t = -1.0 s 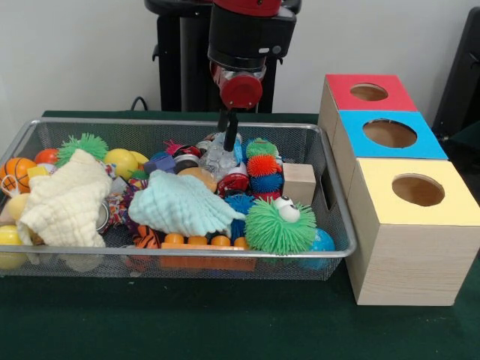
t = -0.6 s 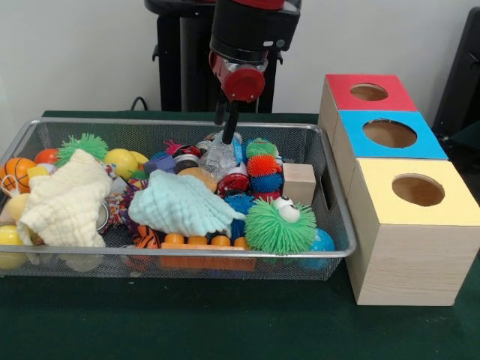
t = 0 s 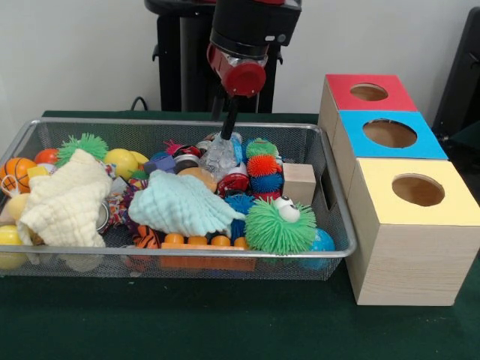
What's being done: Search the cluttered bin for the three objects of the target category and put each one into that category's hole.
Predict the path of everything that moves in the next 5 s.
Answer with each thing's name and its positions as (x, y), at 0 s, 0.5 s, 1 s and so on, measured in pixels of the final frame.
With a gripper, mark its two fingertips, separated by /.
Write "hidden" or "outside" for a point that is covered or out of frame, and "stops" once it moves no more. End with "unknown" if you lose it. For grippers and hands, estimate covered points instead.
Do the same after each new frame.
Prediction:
gripper: (220, 132)/(212, 118) (210, 128)/(200, 114) (211, 138)/(199, 124) (230, 149)/(213, 137) (249, 156)/(229, 146) (246, 156)/(225, 147) (243, 143)/(220, 135) (248, 143)/(224, 135) (248, 151)/(224, 144) (238, 157)/(215, 149) (210, 153)/(188, 144)

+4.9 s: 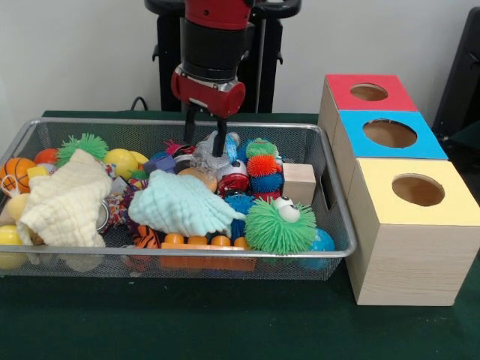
crushed clear plastic bottle: (215, 155) (216, 155) (219, 154) (223, 149) (225, 145) (224, 144) (228, 144) (232, 143) (232, 143) (228, 142) (224, 141)
gripper: (210, 153)/(188, 144) (207, 151)/(185, 142) (213, 152)/(191, 143) (213, 152)/(191, 143) (209, 154)/(188, 145) (217, 156)/(196, 147) (234, 143)/(214, 134) (247, 122)/(227, 114) (249, 124)/(229, 115) (246, 130)/(226, 122) (243, 137)/(222, 129)

